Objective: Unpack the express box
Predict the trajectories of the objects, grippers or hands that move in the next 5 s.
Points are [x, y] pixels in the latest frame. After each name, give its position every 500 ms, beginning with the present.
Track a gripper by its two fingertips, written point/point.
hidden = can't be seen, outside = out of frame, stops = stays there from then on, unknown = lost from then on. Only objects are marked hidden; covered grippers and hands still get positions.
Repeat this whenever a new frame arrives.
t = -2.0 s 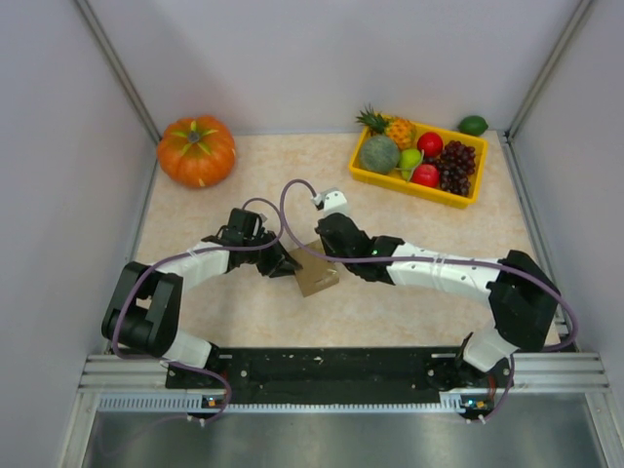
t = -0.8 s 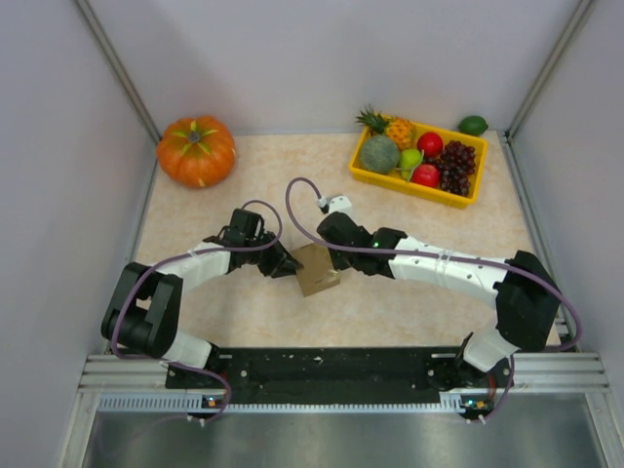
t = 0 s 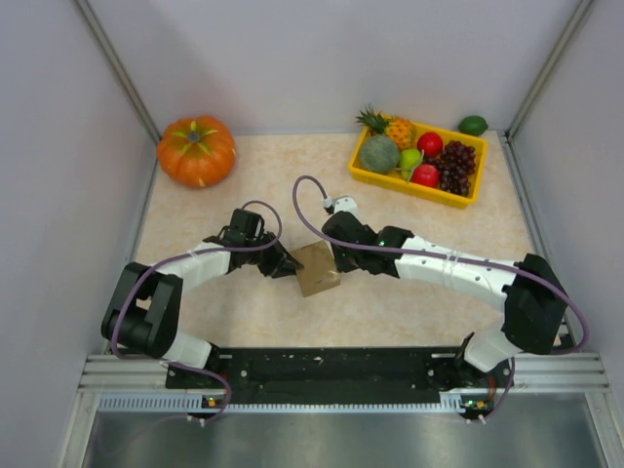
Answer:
brown cardboard box: [315, 268] [315, 268] [311, 267] [311, 265] [311, 265] [311, 264] [309, 260] [306, 258] [306, 258] [307, 259] [319, 266]
yellow utility knife: hidden hidden hidden hidden hidden hidden [337, 255] hidden [318, 219] [316, 222] [336, 237]
robot's left gripper: [298, 270]/[301, 267] [294, 276]/[304, 265] [298, 278]/[302, 272] [299, 275]/[300, 273] [298, 274]/[300, 272] [298, 274]/[300, 272] [292, 268]/[293, 267] [287, 265]/[294, 261] [294, 261]/[301, 259] [302, 293]/[308, 292] [296, 281]/[302, 280]
robot's right gripper: [339, 260]/[340, 260] [338, 260]/[339, 260] [333, 256]/[334, 256] [334, 253]/[335, 252] [335, 253]/[336, 253] [338, 259]/[339, 258] [335, 251]/[336, 251] [343, 238]/[344, 237] [328, 214]/[329, 213] [311, 216]/[312, 216] [334, 233]/[335, 233]

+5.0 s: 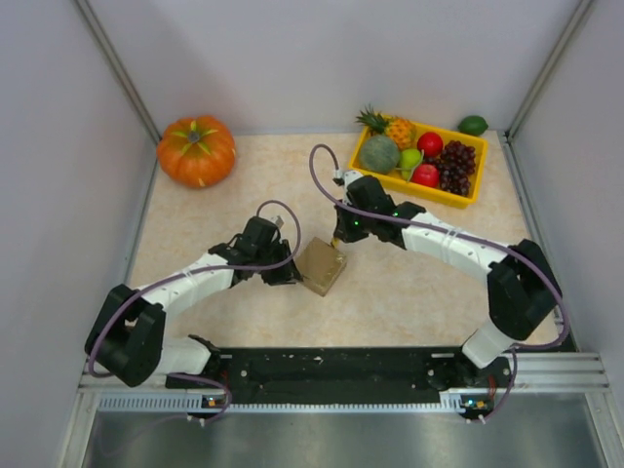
yellow utility knife: [338, 238] [342, 244] [338, 248] [323, 260] [316, 262] hidden hidden [328, 256] [352, 266] [353, 290] [355, 271]
robot's left gripper: [296, 280]/[301, 279] [289, 269]/[297, 267] [291, 266]/[300, 262] [293, 266]/[302, 263] [297, 263]/[300, 262] [297, 264]/[300, 263] [299, 263]/[299, 263] [298, 264]/[300, 263] [293, 244]/[306, 241] [301, 255]/[318, 254] [309, 278]/[316, 275]
robot's right gripper: [337, 234]/[338, 234] [358, 226]/[359, 226] [331, 249]/[332, 248] [317, 257]/[318, 256] [311, 260]/[312, 259] [308, 256]/[309, 256] [308, 252]/[309, 251] [325, 250]/[325, 249] [359, 262]/[360, 262] [352, 286]/[353, 286] [354, 261]/[355, 261]

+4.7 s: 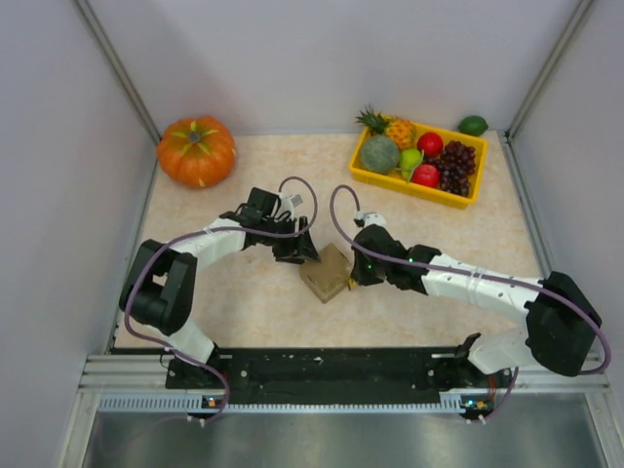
brown cardboard box: [327, 273] [327, 271] [323, 268] [319, 266] [316, 264] [310, 263] [304, 262] [296, 262] [293, 262] [293, 261] [297, 259]
yellow utility knife: [355, 280] [355, 263] [352, 260] [348, 256] [342, 250] [332, 244] [315, 241] [306, 238] [289, 265] hidden hidden
robot's left gripper: [306, 262]/[320, 260] [309, 278]/[314, 275] [302, 272]/[312, 266] [300, 269]/[304, 265] [295, 269]/[300, 265] [288, 270]/[293, 266] [281, 275]/[286, 270] [262, 258]/[269, 252] [269, 225]/[283, 219] [285, 220]/[298, 216] [275, 220]/[287, 213]
robot's right gripper: [355, 274]/[356, 274] [353, 259]/[354, 258] [348, 255]/[349, 255] [346, 252]/[347, 251] [340, 245]/[341, 245] [330, 241]/[331, 241] [309, 238]/[310, 238] [303, 234]/[304, 233] [289, 272]/[290, 272] [274, 287]/[275, 286] [283, 280]/[283, 279]

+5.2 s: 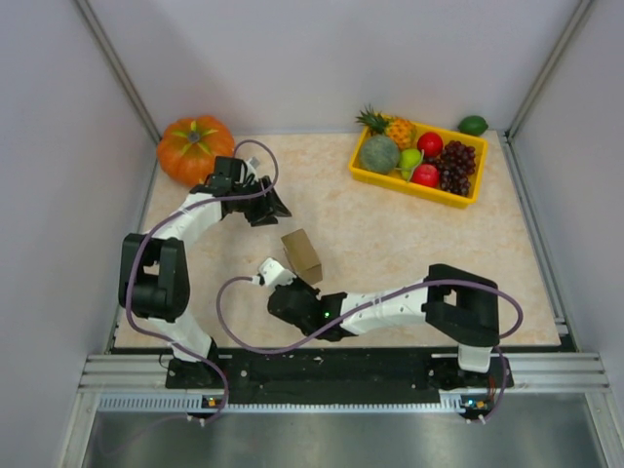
brown cardboard box: [301, 256] [311, 251] [316, 254] [319, 256] [319, 256] [314, 257] stops
yellow utility knife: hidden hidden hidden hidden hidden hidden hidden [353, 238] [355, 248] [365, 248] [364, 248]
robot's left gripper: [278, 221]/[290, 214] [287, 219]/[298, 212] [296, 238]/[304, 233] [296, 243]/[302, 240] [288, 252]/[298, 247] [290, 258]/[299, 254] [281, 255]/[294, 251] [289, 227]/[307, 229] [304, 229]/[319, 249] [311, 233]/[319, 260] [313, 234]/[319, 262]
robot's right gripper: [292, 282]/[293, 281] [322, 277]/[323, 276] [341, 265]/[342, 264] [345, 261]/[346, 261] [352, 251]/[353, 251] [340, 248]/[341, 248] [344, 237]/[345, 237] [352, 234]/[353, 233] [359, 243]/[360, 243] [369, 244]/[370, 244] [368, 243]/[369, 243]

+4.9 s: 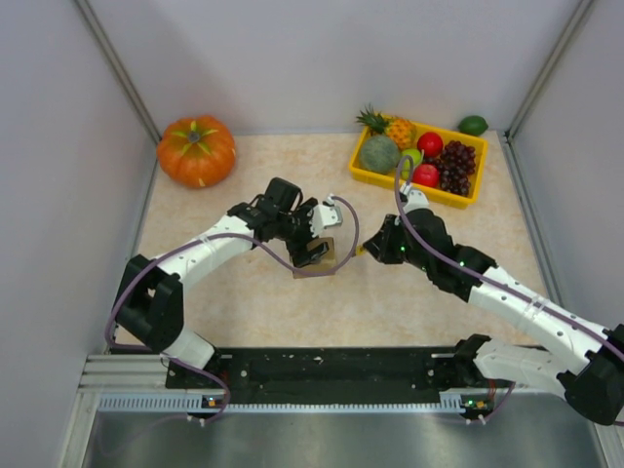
yellow utility knife: [365, 249] [361, 248] [351, 239] [348, 238] [345, 237] [344, 236] [346, 237] [346, 242] [346, 241] [344, 237] [342, 236]
robot's left gripper: [313, 233]/[320, 261] [309, 242]/[315, 263] [310, 242]/[315, 262] [309, 242]/[315, 262] stops
robot's right gripper: [368, 243]/[369, 243] [364, 242]/[365, 242] [356, 235]/[356, 235] [353, 232]/[354, 232] [351, 233]/[352, 233] [350, 233]/[350, 233] [349, 235]/[350, 235] [350, 240]/[351, 239] [350, 238]/[351, 238] [347, 232]/[348, 232] [347, 232]/[348, 232]

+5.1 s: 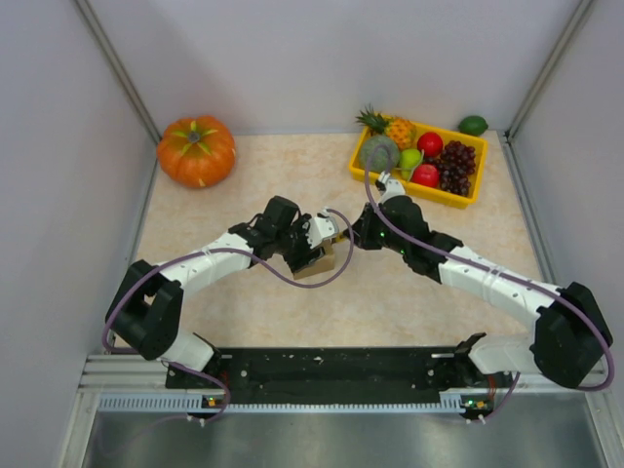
yellow utility knife: [342, 236] [343, 237] [344, 239] [346, 242] [350, 249] [361, 257] [356, 257] [347, 253] [334, 233] [327, 229] [323, 251]
robot's left gripper: [305, 244]/[312, 263] [304, 244]/[312, 263] [306, 245]/[314, 263] [307, 245]/[315, 264] [307, 244]/[315, 263] [304, 243]/[317, 269] [307, 218]/[325, 245] [265, 205]/[296, 213] [281, 246]/[296, 247] [270, 248]/[286, 247] [268, 188]/[290, 188]
robot's right gripper: [347, 232]/[348, 232] [344, 234]/[345, 234] [348, 238]/[349, 238] [350, 243]/[351, 243] [353, 248]/[354, 248] [364, 255]/[365, 255] [365, 256]/[366, 256] [350, 253]/[351, 253] [336, 232]/[336, 232] [332, 221]/[333, 221] [325, 253]/[326, 252]

